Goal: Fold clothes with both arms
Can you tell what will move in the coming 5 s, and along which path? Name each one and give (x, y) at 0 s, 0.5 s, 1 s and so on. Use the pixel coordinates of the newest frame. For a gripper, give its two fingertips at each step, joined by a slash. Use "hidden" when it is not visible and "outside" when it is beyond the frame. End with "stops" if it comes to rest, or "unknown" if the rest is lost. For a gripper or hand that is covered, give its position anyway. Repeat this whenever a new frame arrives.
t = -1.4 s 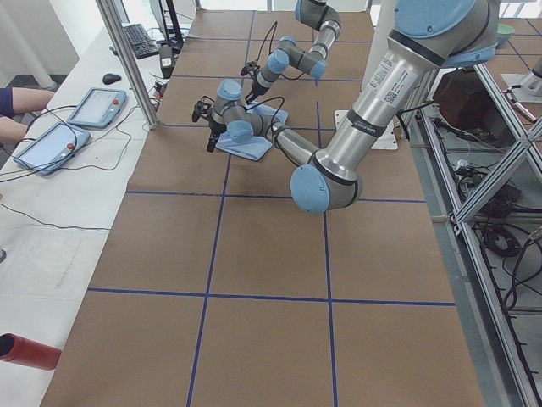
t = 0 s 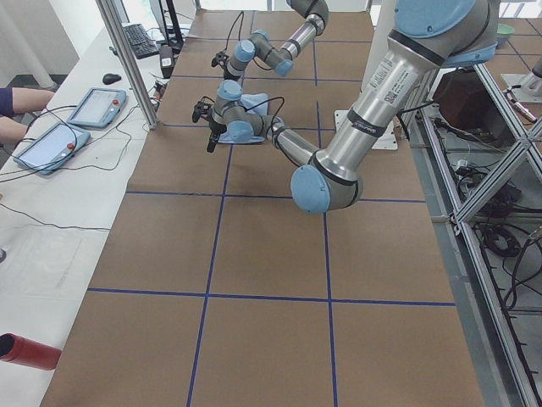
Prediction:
robot's left gripper: (210, 151)/(216, 135) (210, 151)/(216, 136) (210, 152)/(217, 136) (210, 152)/(216, 136) (210, 152)/(216, 136) (211, 151)/(217, 135) (211, 151)/(217, 135) (216, 150)/(222, 133) (203, 158)/(214, 143) (184, 201)/(202, 184) (203, 255)/(217, 231)
robot's right gripper: (221, 95)/(226, 89) (228, 100)/(235, 89) (247, 117)/(250, 105) (246, 120)/(248, 106) (232, 116)/(234, 102) (224, 113)/(226, 99) (214, 105)/(218, 92) (209, 81)/(212, 70) (220, 39)/(219, 29) (240, 12)/(237, 4) (266, 12)/(264, 5)

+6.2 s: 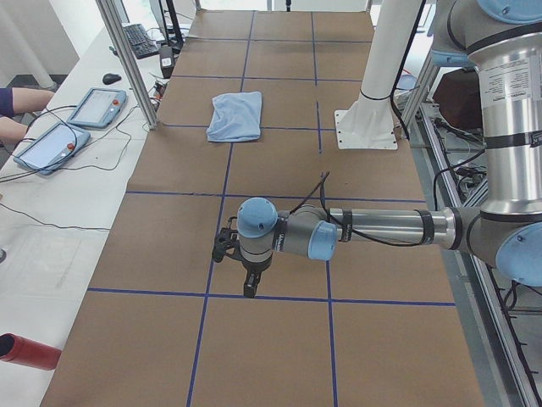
robot's left gripper: (252, 291)/(261, 263) (260, 296)/(267, 267) (264, 298)/(270, 268) (261, 296)/(266, 266) (258, 292)/(264, 262) stops

